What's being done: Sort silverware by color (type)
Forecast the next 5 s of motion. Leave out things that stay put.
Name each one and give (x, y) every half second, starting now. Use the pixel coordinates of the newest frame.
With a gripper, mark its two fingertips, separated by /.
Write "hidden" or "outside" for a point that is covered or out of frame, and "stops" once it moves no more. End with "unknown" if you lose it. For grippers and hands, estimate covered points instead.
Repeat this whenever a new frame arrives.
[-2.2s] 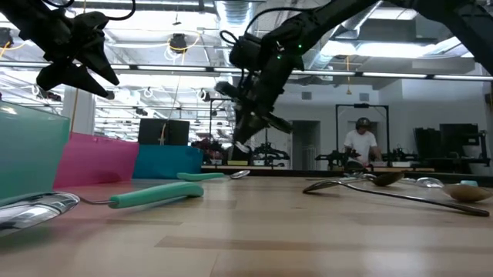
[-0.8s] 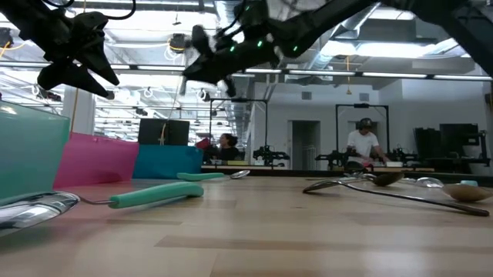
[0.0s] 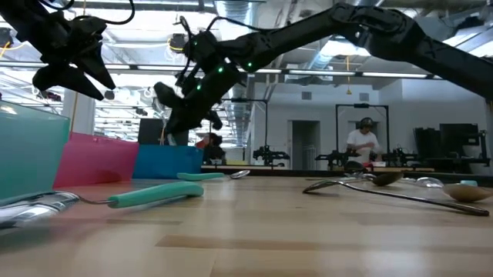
small silver spoon: (165, 129) (169, 129) (167, 136) (166, 142) hidden hidden hidden hidden hidden hidden hidden
robot's right gripper: (166, 131)/(169, 132) (173, 139)/(175, 140) (173, 158)/(175, 158) (172, 157)/(175, 158) (171, 157)/(176, 158) (175, 131)/(181, 132) (228, 78)/(233, 79) (318, 82)/(323, 82) (366, 99)/(371, 99) (389, 129)/(397, 130) (374, 164)/(386, 165)

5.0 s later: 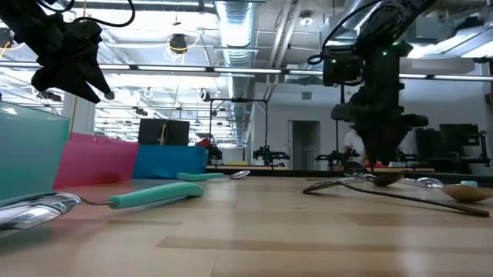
large silver spoon: (370, 179) (368, 179) (365, 178) (363, 177) (360, 171) (322, 144) (275, 104) (221, 90) (164, 84) (89, 71) (83, 68)
robot's right gripper: (374, 164)/(386, 165) (357, 175)/(377, 174) (363, 193)/(379, 191) (369, 193)/(371, 193) (359, 182)/(361, 182) (316, 148)/(318, 148) (263, 105)/(265, 106) (221, 84)/(222, 85) (165, 80)/(165, 82) (94, 59)/(94, 61) (84, 58)/(85, 60)

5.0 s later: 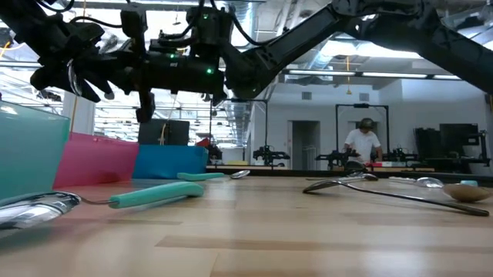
large silver spoon: (83, 68) (99, 109) (92, 121) (92, 128) (93, 131) (95, 132) (97, 132) (99, 133) (98, 133) (97, 135) (95, 138)
robot's right gripper: (84, 58)/(85, 60) (103, 106)/(104, 108) (93, 119)/(95, 121) (93, 125)/(94, 127) (93, 127)/(95, 130) (92, 126)/(96, 132) (91, 123)/(98, 133) (88, 119)/(100, 135) stops

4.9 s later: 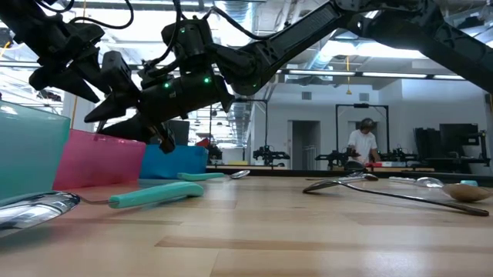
robot's right gripper: (86, 120)/(100, 134) (90, 126)/(105, 137) (104, 117)/(118, 127) (201, 107)/(211, 111) (318, 117)/(327, 115) (395, 141)/(408, 138) (411, 169)/(429, 167) (408, 169)/(425, 168) (433, 168)/(424, 169) (472, 192)/(445, 190) (463, 173)/(435, 173)

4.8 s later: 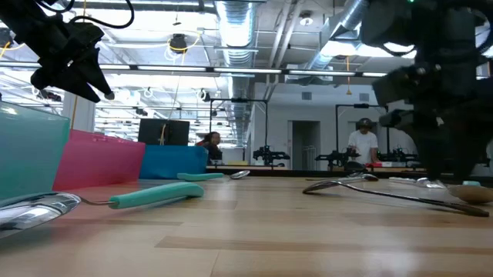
spoon with mint green handle: (483, 193) (483, 193) (484, 193) (485, 194) (461, 189) (437, 185) (377, 166) (296, 126) (245, 59) (221, 11) (144, 6)
long silver spoon: (391, 196) (391, 196) (391, 196) (391, 196) (389, 196) (387, 196) (301, 198) (220, 196) stops
robot's right gripper: (464, 183)/(437, 181) (483, 177)/(447, 173) outside/(466, 190) outside/(466, 212) outside/(488, 218) (473, 208)/(467, 207) (330, 167)/(330, 167) (261, 116)/(261, 116) (222, 41)/(222, 42) (215, 1)/(215, 2) outside

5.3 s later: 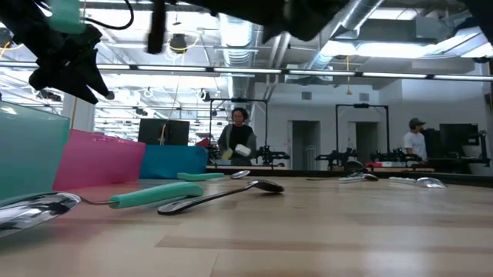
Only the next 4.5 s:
robot's right gripper: outside outside outside outside outside outside outside outside (33, 1)/(38, 20) (195, 64)/(198, 73)

